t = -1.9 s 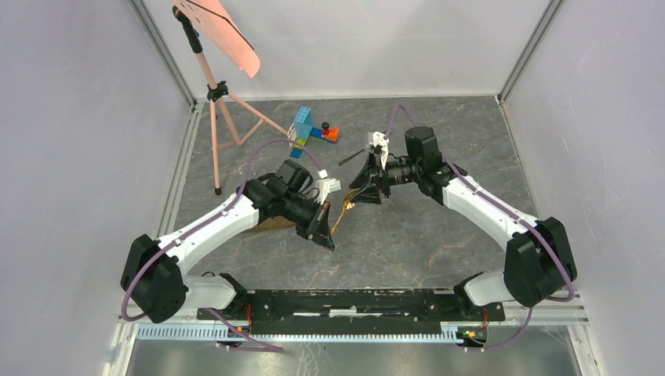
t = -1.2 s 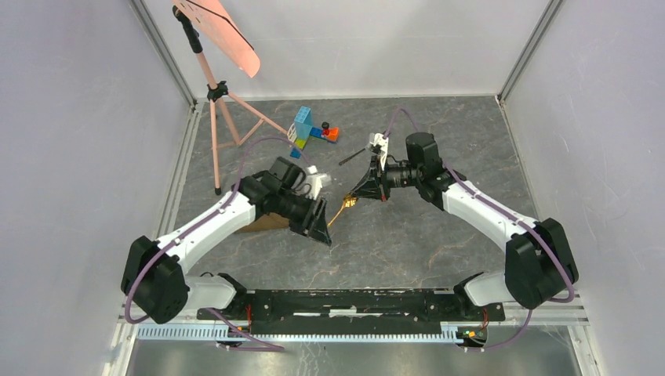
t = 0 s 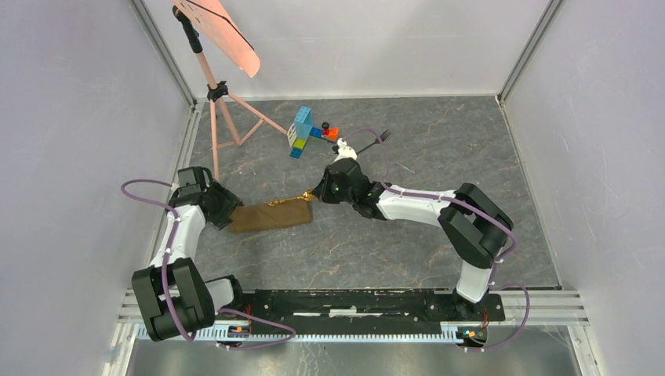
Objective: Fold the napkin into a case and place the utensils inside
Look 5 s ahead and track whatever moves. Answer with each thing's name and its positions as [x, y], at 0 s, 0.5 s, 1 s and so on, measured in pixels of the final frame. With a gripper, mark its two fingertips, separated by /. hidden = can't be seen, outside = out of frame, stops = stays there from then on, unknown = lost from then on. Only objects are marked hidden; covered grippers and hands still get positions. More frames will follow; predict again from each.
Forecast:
brown folded napkin: [270, 216] [270, 216] [270, 217] [266, 216] [259, 210] [256, 208] [254, 208] [252, 209] [251, 207] [252, 207] [262, 209]
gold spoon: [291, 199] [284, 207] [278, 209] [265, 211] [260, 207] [256, 201] [251, 199] [249, 200] [253, 197] [253, 198] [266, 202]
robot's left gripper: [231, 219]/[241, 205] [231, 226]/[241, 211] [231, 227]/[241, 211] [230, 227]/[241, 211] [229, 227]/[240, 211] [222, 218]/[237, 197] [215, 222]/[233, 201] [213, 218]/[231, 197] [218, 209]/[238, 190] [233, 199]/[253, 184] [237, 197]/[255, 183]
robot's right gripper: [315, 191]/[315, 191] [306, 197]/[306, 197] [298, 200]/[298, 200] [284, 204]/[284, 204] [273, 201]/[273, 201] [274, 189]/[274, 189] [265, 187]/[265, 187] [256, 187]/[267, 179] [280, 179]/[294, 170] [285, 195]/[292, 191] [302, 210]/[302, 210]

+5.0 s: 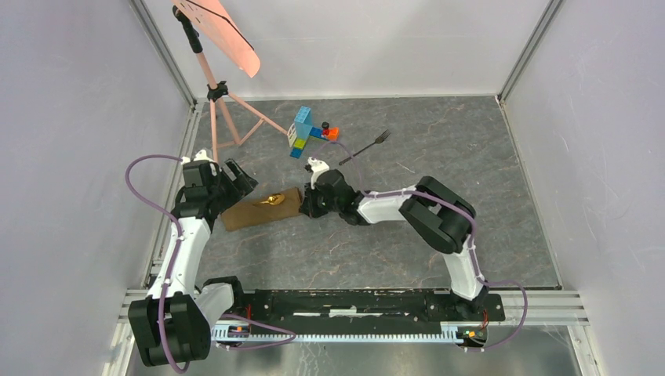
black fork: [365, 148] [365, 148] [365, 148] [365, 148] [362, 159] [347, 189] [340, 190] [332, 187] [327, 189] [336, 201] [333, 202]
robot's left gripper: [236, 196]/[255, 182] [248, 190]/[266, 179] [263, 184]/[279, 177] [266, 184]/[281, 177] [268, 185]/[283, 178] [314, 199]/[327, 194] [305, 193]/[317, 181] [304, 189]/[313, 175] [311, 174]/[311, 174] [318, 185]/[318, 185] [319, 186]/[319, 186]
robot's right gripper: [301, 209]/[301, 209] [323, 194]/[343, 181] [376, 138]/[394, 128] [384, 130]/[394, 130] [383, 138]/[383, 138] [380, 176]/[380, 176] [376, 175]/[376, 175] [365, 166]/[365, 166] [352, 176]/[355, 177] [357, 198]/[362, 196] [357, 206]/[357, 206]

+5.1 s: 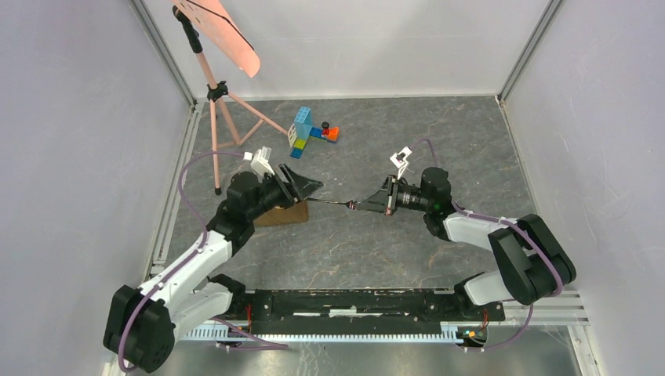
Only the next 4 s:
black fork: [332, 203] [317, 201] [307, 207] [298, 211] [287, 212] [274, 213] [267, 213] stops
robot's left gripper: [309, 187]/[320, 182] [224, 210]/[239, 194] [221, 227]/[233, 213] [225, 231]/[233, 221] [228, 229]/[235, 220] [228, 229]/[235, 219] [224, 223]/[232, 211] [232, 214]/[241, 202] [269, 183]/[279, 178]
robot's right gripper: [358, 205]/[358, 205] [349, 194]/[349, 194] [337, 199]/[337, 199] [328, 204]/[328, 204] [310, 208]/[310, 208] [292, 210]/[292, 210] [285, 210]/[285, 210] [285, 212]/[295, 209] [316, 203]/[331, 190]

